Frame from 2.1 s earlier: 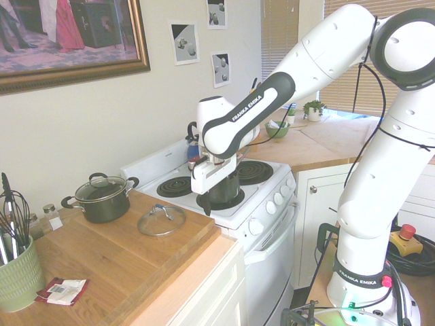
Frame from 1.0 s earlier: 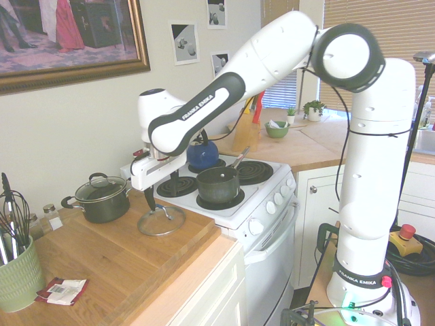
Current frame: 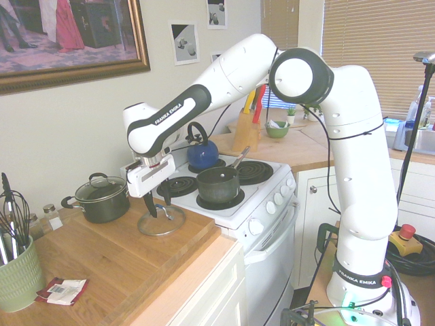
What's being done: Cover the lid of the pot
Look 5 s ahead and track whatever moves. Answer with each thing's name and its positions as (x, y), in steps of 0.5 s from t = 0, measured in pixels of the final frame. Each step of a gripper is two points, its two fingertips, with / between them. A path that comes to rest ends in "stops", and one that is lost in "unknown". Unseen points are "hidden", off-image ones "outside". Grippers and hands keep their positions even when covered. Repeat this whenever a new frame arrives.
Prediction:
robot gripper: (156, 217)/(169, 205) (154, 218)/(163, 210) (154, 216)/(157, 213) (153, 212)/(157, 209) (152, 197)/(155, 195) (153, 204)/(158, 200) (153, 209)/(162, 201) (153, 218)/(169, 206) (151, 217)/(170, 204) (152, 216)/(168, 204) (153, 214)/(165, 205)

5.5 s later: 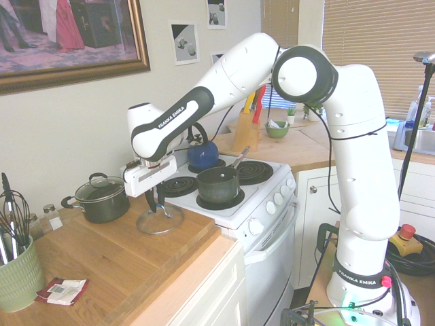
glass lid with metal handle: (160, 219) (160, 217) (159, 203) (170, 177) (199, 162) (216, 167) (215, 172) stops
robot gripper: (154, 213)/(162, 206) (155, 211)/(159, 208) (154, 197)/(159, 194) (165, 169)/(169, 167) (194, 154)/(198, 152) (212, 159)/(216, 158) (211, 165)/(215, 164) (211, 167)/(215, 165) (211, 168)/(217, 165) (211, 168)/(219, 165) (210, 169)/(222, 165)

